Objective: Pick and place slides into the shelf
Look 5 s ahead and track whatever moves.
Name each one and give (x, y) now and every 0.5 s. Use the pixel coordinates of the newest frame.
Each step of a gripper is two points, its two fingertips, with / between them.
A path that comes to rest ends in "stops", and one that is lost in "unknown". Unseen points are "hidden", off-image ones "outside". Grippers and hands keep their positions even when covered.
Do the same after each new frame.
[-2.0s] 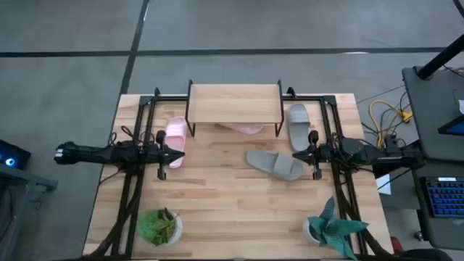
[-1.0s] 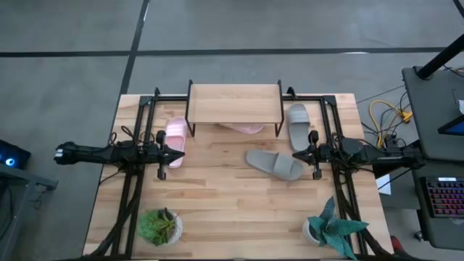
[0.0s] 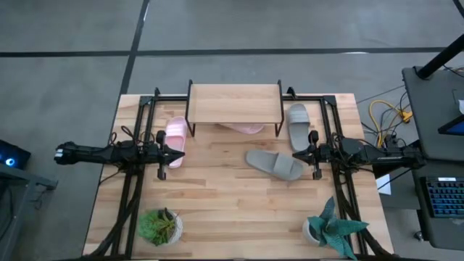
robot's left gripper: (185, 155)/(185, 155) (185, 155)/(185, 155) (185, 155)/(185, 155) (185, 155)/(185, 155) (185, 155)/(185, 155) (185, 155)/(185, 155) (185, 155)/(185, 155) (185, 155)/(185, 155) (182, 148)/(182, 148) (182, 135)/(184, 143) (180, 133)/(183, 142)
robot's right gripper: (292, 155)/(292, 155) (292, 155)/(292, 155) (292, 155)/(292, 155) (292, 155)/(292, 155) (292, 155)/(292, 155) (292, 155)/(292, 155) (292, 155)/(292, 155) (292, 155)/(292, 155) (298, 139)/(298, 137) (293, 130)/(297, 121) (289, 133)/(293, 124)

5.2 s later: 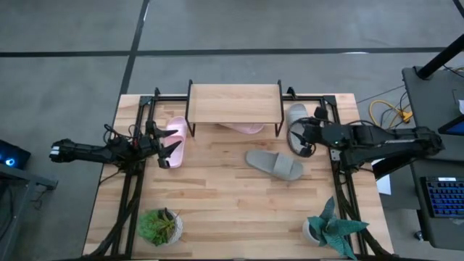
robot's right gripper: (291, 130)/(294, 122) (294, 133)/(296, 125) (293, 132)/(296, 124) (297, 125)/(301, 117) (300, 126)/(302, 119) (303, 126)/(305, 118) (306, 127)/(307, 119) (301, 122)/(303, 115) (300, 121)/(301, 114) (300, 118)/(301, 117) (302, 117)/(302, 117)

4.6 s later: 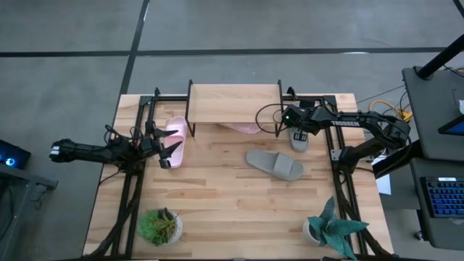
gray slide sandal: (298, 127) (300, 124) (302, 121) (304, 118) (303, 114) (301, 102) (293, 92) (272, 91) (260, 89) (255, 88) (252, 90)
robot's right gripper: (301, 118)/(301, 117) (303, 116)/(303, 116) (306, 110)/(306, 110) (308, 106)/(309, 105) (309, 101)/(309, 101) (309, 89)/(310, 89) (300, 81)/(300, 81) (277, 79)/(277, 79) (260, 77)/(260, 76) (261, 75)/(261, 75) (257, 79)/(257, 79)

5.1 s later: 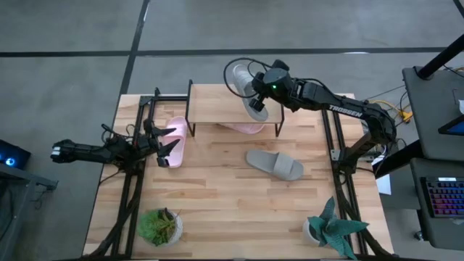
gray slide sandal: (250, 92) (243, 93) (240, 93) (236, 108) (237, 124) (240, 131) (241, 132) (242, 129) (235, 125) (227, 120) (226, 124)
robot's left gripper: (178, 131)/(182, 140) (176, 130)/(180, 140) (173, 126)/(177, 135) (184, 117)/(192, 130) (203, 117)/(210, 130) (213, 114)/(219, 127) (220, 117)/(223, 127) (221, 121)/(221, 122) (214, 118)/(214, 119) (205, 115)/(205, 116) (208, 119)/(208, 120)
robot's right gripper: (255, 79)/(256, 79) (244, 80)/(244, 80) (244, 80)/(245, 80) (238, 96)/(238, 96) (236, 113)/(236, 112) (237, 118)/(237, 118) (237, 118)/(237, 118) (237, 117)/(237, 117) (247, 107)/(248, 102) (260, 135)/(258, 124) (253, 144)/(250, 132)

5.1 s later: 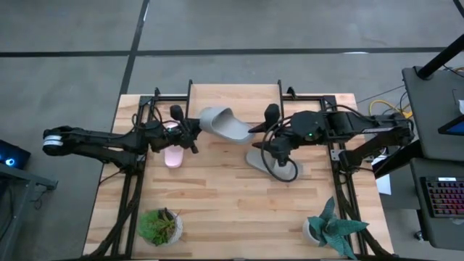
gray slide sandal: (226, 125) (226, 130) (230, 131) (230, 130) (232, 123) (239, 112) (228, 109) (231, 102) (229, 103) stops
robot's left gripper: (208, 120)/(208, 121) (210, 122)/(211, 123) (214, 122)/(215, 123) (214, 122)/(215, 124) (207, 110)/(211, 117) (209, 112)/(215, 125) (215, 114)/(220, 127) (208, 103)/(215, 116) (211, 98)/(218, 111) (217, 89)/(223, 101) (220, 94)/(221, 95)
robot's right gripper: (252, 144)/(249, 133) (248, 144)/(244, 133) (241, 147)/(238, 137) (238, 143)/(238, 141) (239, 134)/(238, 132) (240, 122)/(240, 120) (233, 122)/(232, 121) (232, 120)/(232, 119) (230, 122)/(229, 121) stops

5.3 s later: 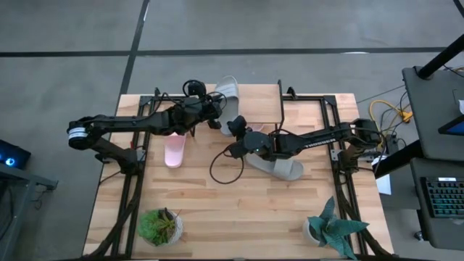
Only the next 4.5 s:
gray slide sandal: (227, 104) (221, 97) (213, 94) (207, 93) (207, 95) stops
robot's left gripper: (220, 95)/(220, 95) (214, 90)/(214, 90) (210, 85)/(210, 85) (205, 83)/(205, 83) (205, 84)/(205, 84) (203, 85)/(202, 91) (203, 83)/(204, 92) (192, 77)/(197, 86) (173, 74)/(179, 82) (173, 79)/(180, 87)
robot's right gripper: (229, 124)/(228, 123) (237, 116)/(236, 111) (253, 101)/(254, 96) (258, 102)/(260, 96) (258, 102)/(260, 96) (258, 102)/(260, 96) (255, 104)/(257, 99) (234, 138)/(233, 133) (218, 135)/(216, 128) (210, 122)/(207, 114)

